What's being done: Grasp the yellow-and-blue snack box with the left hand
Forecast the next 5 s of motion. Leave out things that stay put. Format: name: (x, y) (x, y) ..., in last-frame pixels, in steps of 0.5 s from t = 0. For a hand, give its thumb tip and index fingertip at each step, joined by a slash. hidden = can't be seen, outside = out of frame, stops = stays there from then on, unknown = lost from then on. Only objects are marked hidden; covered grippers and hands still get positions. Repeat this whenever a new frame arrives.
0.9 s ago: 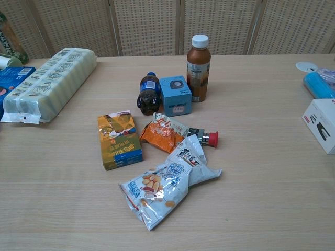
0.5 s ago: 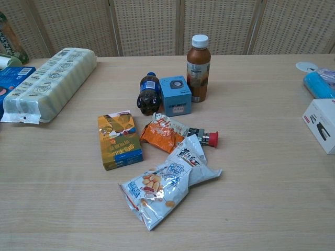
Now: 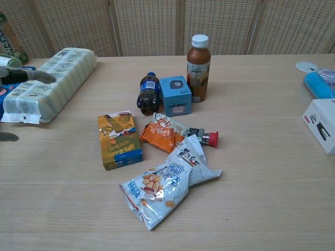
orange-and-white snack bag: (164, 133) (164, 133) (164, 133) (164, 133) (164, 133) (164, 133) (164, 133) (165, 132) (171, 129) (174, 127) (174, 127)
left robot hand: (17, 138)/(54, 80) (100, 144)/(136, 101) (114, 151)/(149, 113) (107, 146)/(142, 108) (90, 148)/(127, 108) (98, 146)/(135, 105) (96, 148)/(131, 104) (101, 152)/(136, 108) (114, 152)/(150, 108) (113, 156)/(146, 112) (112, 157)/(142, 113)

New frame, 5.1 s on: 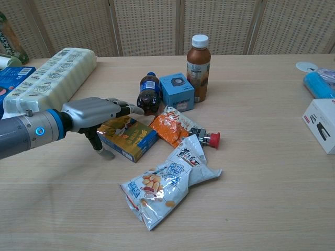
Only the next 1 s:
yellow-and-blue snack box: (125, 136) (120, 134) (118, 120)
left robot hand: (113, 156)/(143, 112) (114, 148)/(131, 119) (113, 133)/(128, 103)

